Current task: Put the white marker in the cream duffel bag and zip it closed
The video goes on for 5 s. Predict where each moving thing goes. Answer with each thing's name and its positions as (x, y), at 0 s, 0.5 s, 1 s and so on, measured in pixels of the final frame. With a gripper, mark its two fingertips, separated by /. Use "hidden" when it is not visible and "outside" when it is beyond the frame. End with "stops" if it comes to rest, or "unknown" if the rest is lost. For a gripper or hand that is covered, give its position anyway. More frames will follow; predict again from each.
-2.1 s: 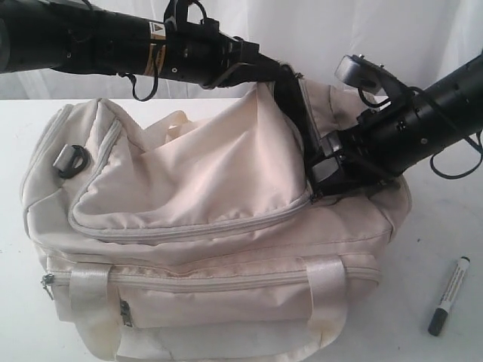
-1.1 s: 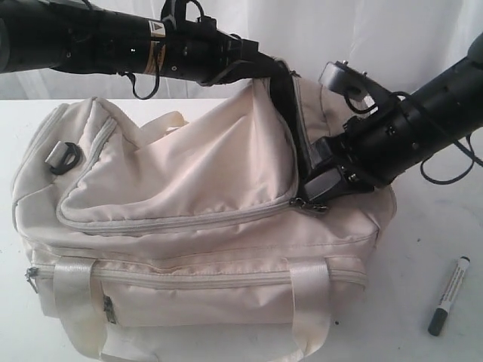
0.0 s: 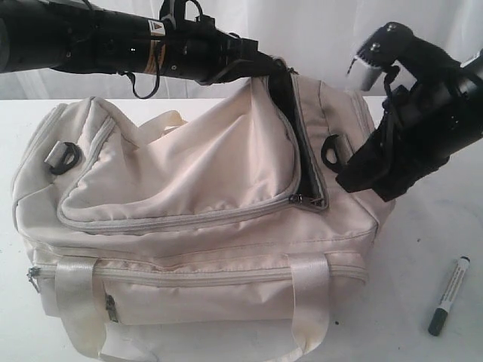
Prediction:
cream duffel bag: (202, 219) (202, 219) (202, 219) (202, 219) (202, 218) (202, 216) (202, 218) (198, 215) (190, 215) (186, 220) (188, 222)
robot's right gripper: (337, 186)/(349, 169) (330, 204)/(332, 180) (319, 223)/(318, 198) (316, 221)/(315, 196) (314, 207)/(314, 204) (322, 181)/(322, 178) (329, 202)/(329, 200) (319, 175)/(319, 173) (300, 194)/(300, 192) (294, 190)/(295, 177) (289, 200)/(298, 183)

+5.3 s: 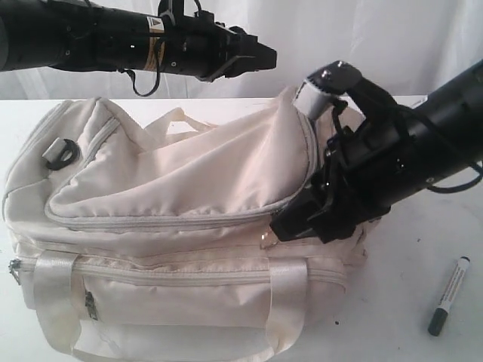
robot's left gripper: (239, 44)/(253, 36) (243, 50)/(260, 39) (223, 43)/(237, 32) (188, 46)/(193, 36) (185, 103)/(196, 98) (225, 119)/(245, 124) (248, 125)/(269, 132) (258, 123)/(280, 128) (266, 129)/(289, 135) (264, 136)/(286, 143) (262, 134)/(285, 141)
robot's right gripper: (273, 230)/(291, 211) (267, 225)/(288, 208) (294, 221)/(317, 202) (308, 245)/(332, 224) (309, 239)/(334, 219) (317, 244)/(344, 224) (317, 274)/(343, 259) (312, 251)/(339, 238) (308, 237)/(335, 226) (305, 262)/(332, 250) (289, 250)/(316, 246)

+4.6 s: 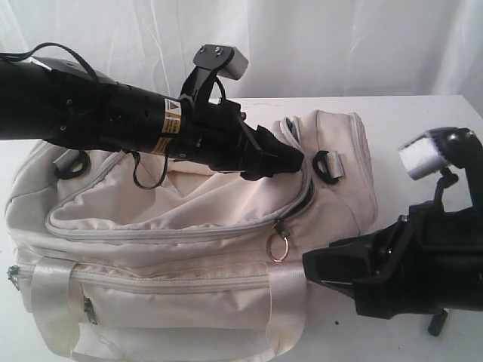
robot's left gripper: (263, 135)/(285, 142) (262, 134)/(285, 141) (262, 134)/(285, 140) (262, 134)/(285, 140) (260, 133)/(283, 139) (249, 112)/(272, 118) (229, 100)/(242, 107) (225, 117)/(239, 148) (236, 110)/(262, 152) (212, 175)/(242, 219) (206, 99)/(242, 146)
robot's right gripper: (304, 266)/(330, 254) (285, 255)/(312, 253) (274, 264)/(290, 262) (238, 271)/(238, 270) (207, 268)/(207, 268) (206, 305)/(221, 287) (333, 247)/(342, 194) (314, 193)/(341, 151) (321, 140)/(365, 137) (304, 151)/(353, 168) (295, 157)/(344, 183)

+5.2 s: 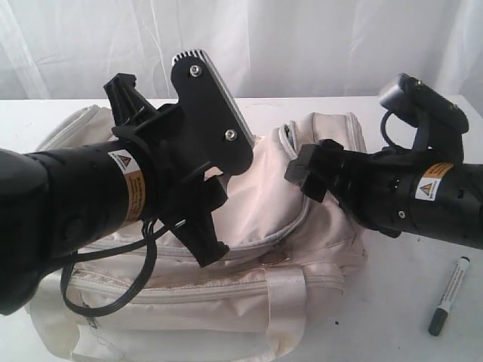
cream duffel bag: (190, 232) (190, 232) (190, 232) (192, 231) (198, 225) (199, 225) (200, 225) (204, 226) (210, 228) (214, 229) (219, 229)
robot's left gripper: (201, 96)/(237, 143) (199, 111)/(234, 156) (199, 112)/(234, 157) (203, 117)/(240, 160) (233, 136)/(271, 189) (280, 175)/(312, 238) (272, 169)/(294, 230) (266, 153)/(295, 209) (259, 168)/(305, 204) (246, 186)/(297, 215) (251, 175)/(296, 201)
robot's right gripper: (289, 174)/(339, 199) (280, 171)/(330, 197) (268, 187)/(309, 206) (276, 156)/(278, 157) (281, 112)/(283, 113) (283, 123)/(285, 123) (286, 122)/(288, 122) (285, 116)/(286, 117) (278, 115)/(280, 116) (277, 115)/(279, 116) (279, 110)/(281, 111)

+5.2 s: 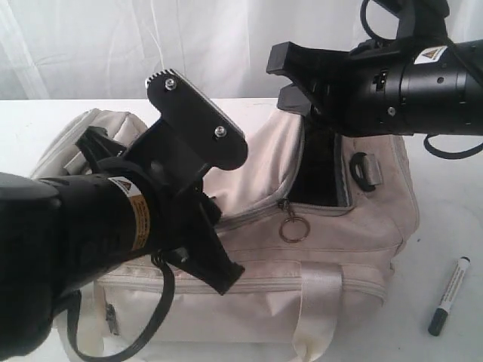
cream duffel bag: (220, 229) (224, 227) (223, 228) (226, 229) (228, 229) (228, 228) (229, 227) (231, 228) (232, 228) (224, 226) (211, 222)
robot's left gripper: (193, 138)/(231, 162) (174, 113)/(216, 128) (245, 156)/(284, 174) (244, 141)/(283, 157) (245, 180)/(273, 196) (257, 186)/(299, 215) (252, 146)/(291, 168) (286, 173)/(321, 194) (296, 161)/(305, 166) (235, 142)/(240, 144) (182, 132)/(186, 133)
robot's right gripper: (281, 101)/(283, 101) (288, 85)/(290, 86) (287, 91)/(289, 91) (286, 94)/(288, 95) (287, 89)/(289, 90) (287, 89)/(289, 90) (289, 86)/(291, 87) (289, 87)/(291, 88) (289, 87)/(291, 88) (290, 84)/(292, 84) (297, 84)/(299, 85)

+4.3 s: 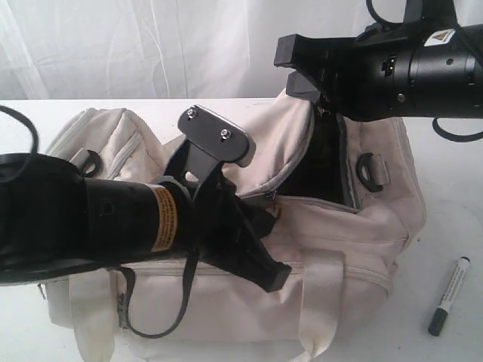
cream duffel bag: (230, 228) (217, 224) (209, 223) (211, 226) (206, 229) (202, 231) (202, 231) (201, 230) (199, 229) (195, 229) (191, 229)
robot's left gripper: (272, 159)/(276, 161) (197, 137)/(202, 139) (179, 121)/(184, 123) (179, 120)/(184, 121) (163, 138)/(168, 140) (163, 139)/(167, 140) (163, 139)/(167, 140) (162, 139)/(167, 141) (155, 147)/(160, 148) (104, 146)/(109, 148) (58, 136)/(63, 138)
robot's right gripper: (289, 87)/(291, 87) (290, 84)/(292, 84) (322, 97)/(324, 98) (330, 119)/(332, 118) (342, 98)/(378, 63) (303, 166)/(319, 110) (243, 238)/(242, 179) (229, 230)/(229, 190) (227, 199)/(227, 195) (237, 202)/(238, 198) (226, 202)/(227, 199)

